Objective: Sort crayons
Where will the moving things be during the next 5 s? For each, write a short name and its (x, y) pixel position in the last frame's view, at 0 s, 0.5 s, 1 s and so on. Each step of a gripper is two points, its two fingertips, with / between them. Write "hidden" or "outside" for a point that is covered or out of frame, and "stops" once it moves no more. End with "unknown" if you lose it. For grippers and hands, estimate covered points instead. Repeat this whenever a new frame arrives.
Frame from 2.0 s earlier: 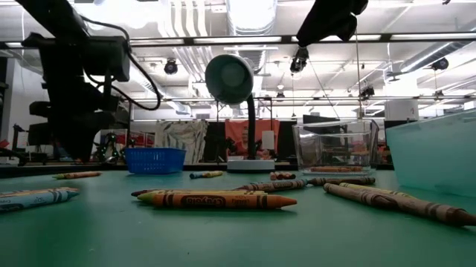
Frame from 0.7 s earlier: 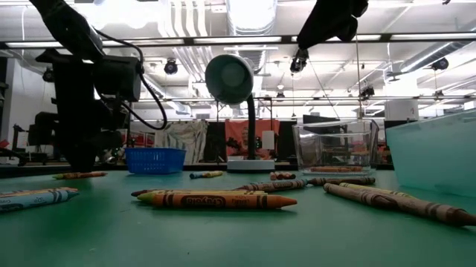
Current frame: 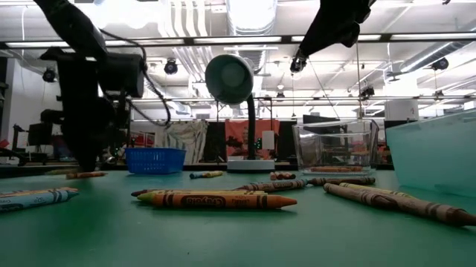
green crayon: (71, 171) (110, 128) (50, 54) hidden hidden hidden hidden hidden hidden hidden hidden
robot's left gripper: (88, 169)/(88, 170) (118, 126)/(118, 126) (104, 51)/(104, 51) outside outside outside (22, 76)/(22, 75) (84, 103)/(85, 103) (92, 136)/(96, 137) (90, 153)/(98, 155) (87, 168)/(95, 173)
robot's right gripper: (302, 51)/(303, 54) (302, 51)/(303, 54) (305, 56)/(305, 59) (299, 48)/(300, 52) (299, 37)/(300, 41) (302, 32)/(302, 37) (299, 29)/(300, 34) (299, 28)/(299, 34) (298, 27)/(298, 33) stops

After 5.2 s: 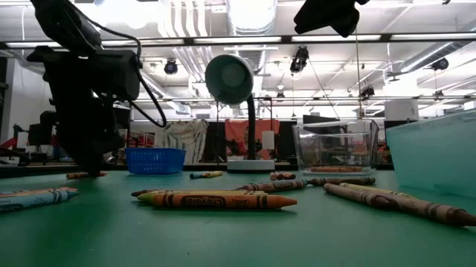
orange crayon: (86, 175) (86, 171) (126, 127) (181, 64) (221, 12) (239, 6) (256, 3) (265, 2) (264, 3) (282, 39) (313, 91)
robot's left gripper: (86, 172)/(93, 177) (91, 175)/(92, 175) (125, 139)/(125, 139) (192, 27)/(192, 27) outside outside outside outside outside (219, 14)/(224, 4) (188, 36)/(190, 24)
robot's right gripper: (296, 25)/(296, 31) (296, 25)/(296, 31) (288, 29)/(289, 35) outside/(265, 2) outside outside outside outside outside (262, 11)/(263, 12) (316, 92)/(316, 92)

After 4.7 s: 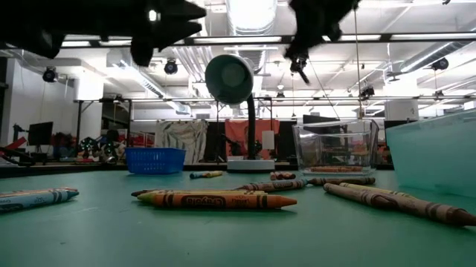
orange crayon: (300, 70) (325, 108) (339, 137) (337, 152) (336, 164) (336, 168) stops
robot's left gripper: (200, 25)/(203, 14) (188, 39)/(190, 28) (188, 40)/(191, 28) (188, 40)/(191, 29) (195, 50)/(198, 38) (181, 82)/(185, 76) (205, 68)/(209, 58) (231, 72)/(235, 62) (218, 67)/(214, 57) (204, 105)/(198, 104) (194, 127)/(190, 128)
robot's right gripper: (288, 59)/(288, 59) (326, 112)/(326, 112) (331, 139)/(331, 138) (330, 142)/(334, 141) (322, 111)/(325, 111) (310, 73)/(312, 75) (326, 32)/(324, 38) outside outside (355, 10)/(349, 20) outside

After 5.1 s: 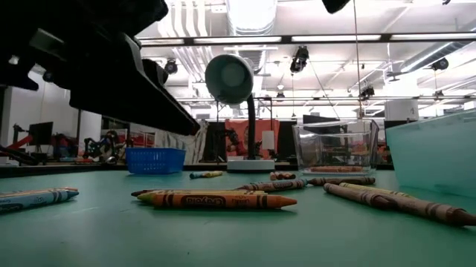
brown crayon: (190, 194) (190, 194) (190, 194) (191, 194) (190, 193) (186, 193) (188, 191) (186, 183) (180, 172) (151, 127) (129, 70)
blue crayon: (274, 184) (274, 184) (274, 184) (274, 184) (274, 184) (274, 184) (274, 184) (270, 183) (264, 183) (259, 182) (257, 182)
robot's left gripper: (195, 126)/(191, 126) (191, 141)/(187, 141) (194, 157)/(191, 158) (196, 171)/(193, 172) (194, 179)/(192, 181) (200, 158)/(199, 159) (201, 178)/(198, 180) (196, 187)/(193, 194) (192, 184)/(191, 184) (164, 113)/(164, 113) (127, 74)/(127, 74)
robot's right gripper: outside (286, 3)/(283, 9) (285, 4)/(283, 10) (284, 6)/(281, 11) (284, 6)/(281, 12) (284, 6)/(281, 12) (284, 6)/(281, 12) (283, 6)/(281, 11) (284, 6)/(281, 11) (283, 6)/(280, 12) (271, 46)/(271, 48)

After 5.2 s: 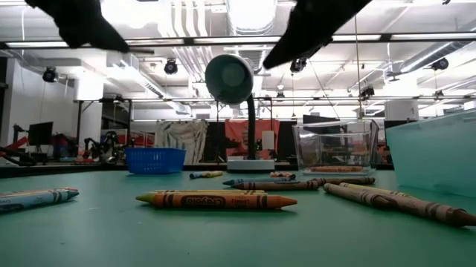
brown crayon: (125, 50) (134, 81) (144, 130) (155, 150) hidden hidden hidden hidden hidden hidden hidden
robot's left gripper: (127, 50)/(127, 50) (130, 81)/(131, 81) (142, 129)/(142, 129) (154, 146)/(154, 146) (153, 146)/(155, 147) (152, 104)/(155, 103) (168, 42)/(169, 39) (159, 23)/(159, 19) (159, 26)/(160, 23) stops
robot's right gripper: (264, 68)/(264, 69) (256, 75)/(257, 76) (269, 77)/(271, 79) (276, 82)/(278, 83) (278, 83)/(280, 85) (282, 76)/(284, 80) (285, 72)/(288, 78) (257, 103)/(256, 105) (253, 142)/(248, 139) (259, 185)/(255, 180) (246, 181)/(246, 181)

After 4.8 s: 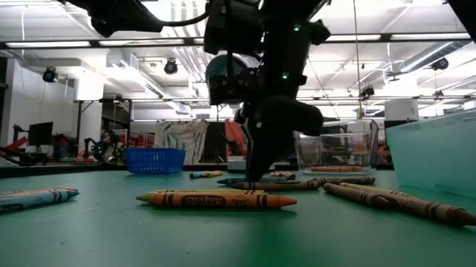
blue crayon: (253, 182) (249, 158) (261, 110) (314, 70) (435, 46) hidden hidden hidden hidden hidden hidden
robot's right gripper: (250, 182)/(249, 181) (244, 164)/(244, 164) (249, 102)/(249, 102) (305, 70)/(305, 70) outside outside outside (472, 166)/(471, 166) (471, 166)/(470, 166) outside/(475, 168) (472, 166)/(466, 166)

